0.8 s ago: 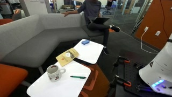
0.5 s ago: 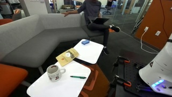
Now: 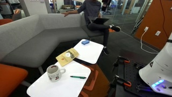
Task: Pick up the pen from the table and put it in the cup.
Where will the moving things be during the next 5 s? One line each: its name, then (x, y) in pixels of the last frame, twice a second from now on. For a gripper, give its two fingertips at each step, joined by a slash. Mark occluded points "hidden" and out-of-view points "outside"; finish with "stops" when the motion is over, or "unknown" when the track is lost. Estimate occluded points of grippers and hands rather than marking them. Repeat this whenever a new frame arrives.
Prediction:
green pen: (78, 77) (78, 77) (78, 77) (78, 77) (78, 77) (78, 77) (78, 77) (78, 77) (77, 77) (77, 74) (76, 68)
gripper: (107, 5)/(103, 11) (85, 32)/(82, 40) (81, 48)/(79, 56) (81, 48)/(80, 56) (80, 62)/(80, 71) (76, 65)/(75, 74) (74, 71)/(73, 79) (73, 74)/(72, 78) (71, 77)/(71, 78) (66, 74)/(66, 75) (70, 68)/(71, 69)

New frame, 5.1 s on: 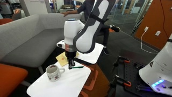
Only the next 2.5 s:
green pen: (76, 67) (69, 67) (64, 64) (55, 62) (49, 64) (46, 67)
gripper: (70, 68)/(70, 69) (63, 66)/(63, 67) (57, 63)/(58, 63) (49, 61)/(49, 62) (42, 63)/(43, 64) (39, 65)/(40, 65)

